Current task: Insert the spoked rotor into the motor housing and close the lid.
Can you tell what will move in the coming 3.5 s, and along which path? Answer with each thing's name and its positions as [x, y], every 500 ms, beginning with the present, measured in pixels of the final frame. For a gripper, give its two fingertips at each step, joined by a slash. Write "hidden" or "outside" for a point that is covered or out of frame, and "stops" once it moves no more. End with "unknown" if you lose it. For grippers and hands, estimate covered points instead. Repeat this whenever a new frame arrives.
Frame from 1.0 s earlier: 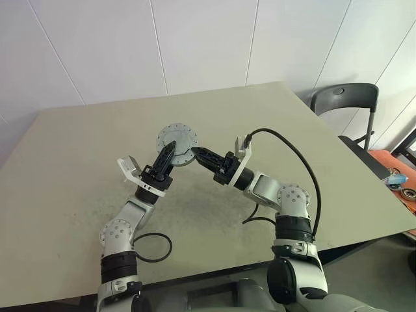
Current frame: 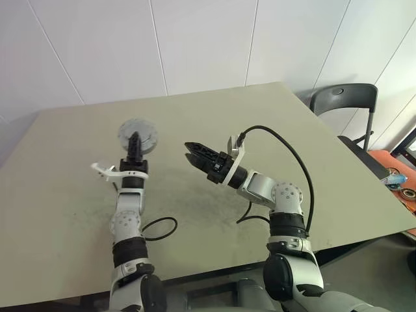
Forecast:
round grey metal lid: [138, 136] [108, 161] [93, 178] [87, 183] [80, 189] [77, 192] [85, 185] [82, 186]
left gripper: [136, 132]/[136, 141] [108, 155]/[108, 164] [94, 168]/[93, 178] [91, 170]/[86, 183] [82, 181]/[70, 198] [69, 192]/[47, 211] [63, 183]/[29, 194] [144, 144]/[115, 138]
right gripper: [185, 144]/[185, 154] [182, 144]/[183, 155] [181, 145]/[181, 155] [181, 145]/[181, 156] [179, 147]/[180, 157] [178, 148]/[179, 158] [177, 152]/[178, 159] [185, 157]/[186, 158]

